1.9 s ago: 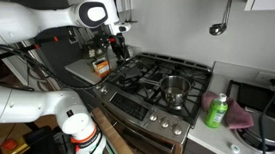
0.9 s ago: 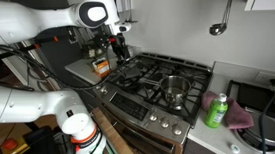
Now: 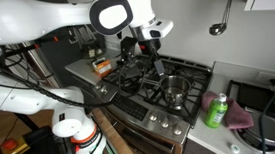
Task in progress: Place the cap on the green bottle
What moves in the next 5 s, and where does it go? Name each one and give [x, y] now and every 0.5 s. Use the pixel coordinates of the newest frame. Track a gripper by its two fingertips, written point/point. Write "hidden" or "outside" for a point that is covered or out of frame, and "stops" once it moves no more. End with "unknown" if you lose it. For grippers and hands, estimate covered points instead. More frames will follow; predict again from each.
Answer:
gripper: [163, 78]/[157, 67] [163, 77]/[157, 67] [181, 91]/[176, 77] [206, 108]/[204, 90] [209, 109]/[207, 91] [233, 138]/[231, 116] outside/[240, 137] outside/[241, 135] outside/[240, 135] outside/[234, 138] outside/[236, 139]

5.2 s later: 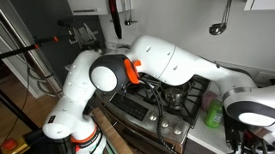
white bottle cap: hidden hidden hidden hidden hidden [236, 98] [232, 95] [227, 92] [222, 92] stops
gripper: outside/[236, 139] outside/[232, 142] outside/[235, 147] [254, 144]/[251, 136] [254, 114]/[249, 106] [242, 103]/[236, 97] [239, 99]/[233, 93] [228, 97]/[223, 92] [225, 98]/[220, 92] stops

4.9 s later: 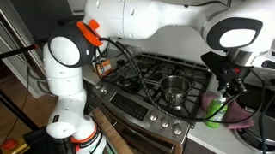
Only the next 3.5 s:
gripper: [225, 98]/[220, 92] [226, 99]/[221, 93] [225, 98]/[221, 92] [223, 98]/[219, 93] [224, 99]/[219, 93] [227, 101]/[218, 90] [235, 93]/[219, 78] [247, 72]/[228, 58]

